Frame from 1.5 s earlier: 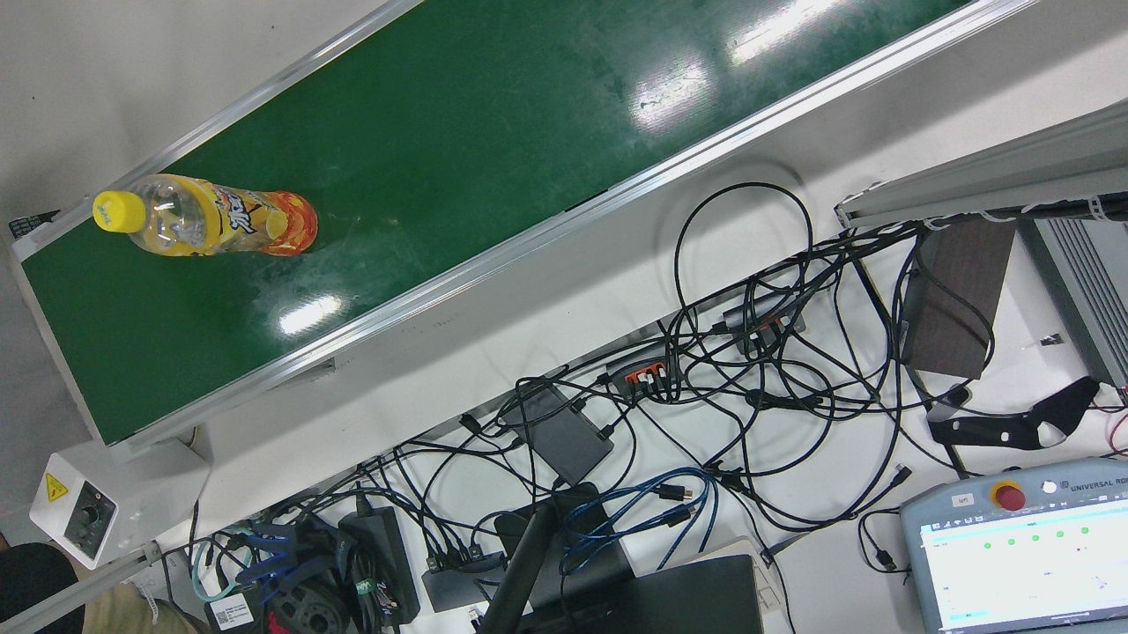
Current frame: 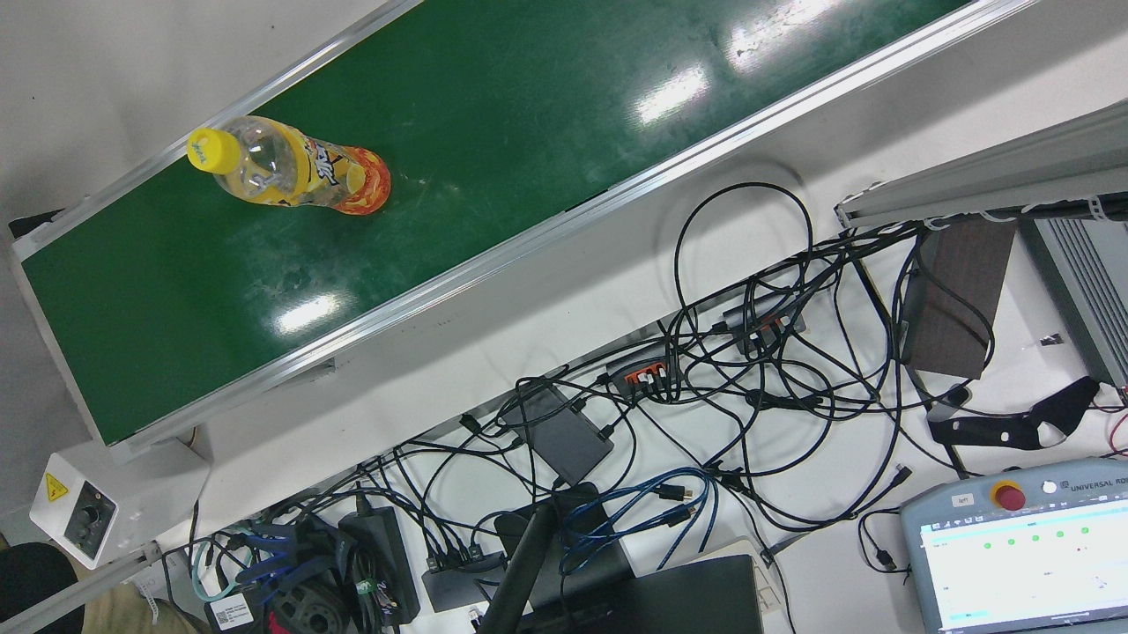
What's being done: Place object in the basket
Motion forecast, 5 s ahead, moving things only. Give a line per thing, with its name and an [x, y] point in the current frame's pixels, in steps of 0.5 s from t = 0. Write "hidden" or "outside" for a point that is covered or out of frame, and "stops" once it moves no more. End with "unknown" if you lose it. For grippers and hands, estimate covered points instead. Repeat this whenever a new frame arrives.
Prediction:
iced tea bottle with yellow cap: [287, 167] [316, 149] [345, 131] [378, 111] [411, 92] [445, 73] [482, 55] [520, 40] [561, 30] [601, 24] [638, 19]

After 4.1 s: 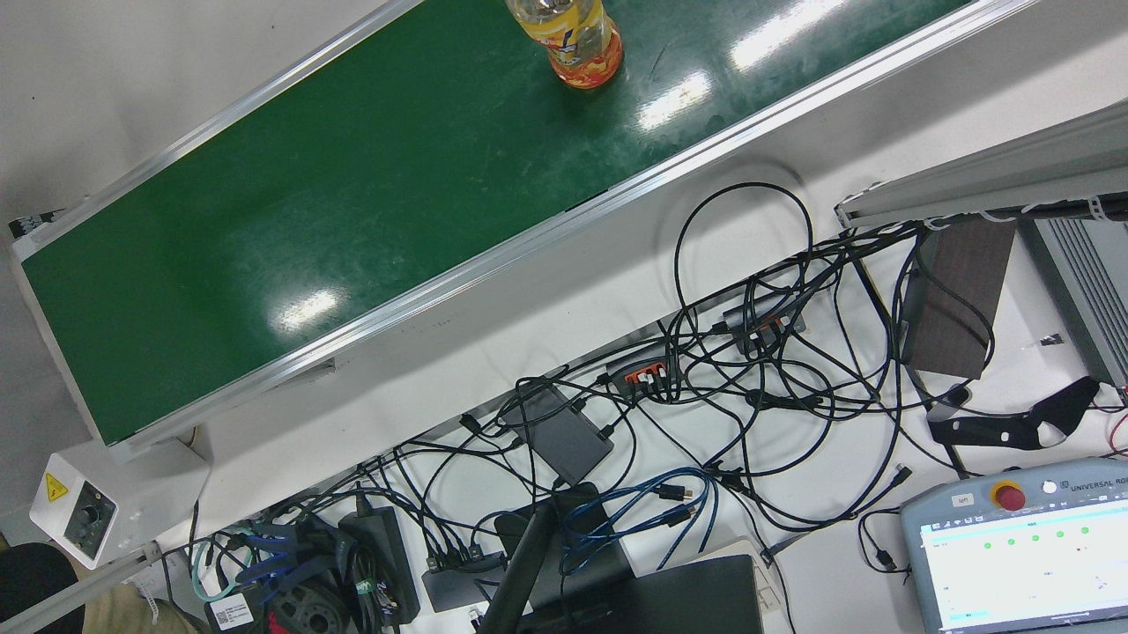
iced tea bottle with yellow cap: [569, 28] [608, 23] [645, 18] [678, 12] [713, 6] hidden hidden hidden hidden hidden hidden

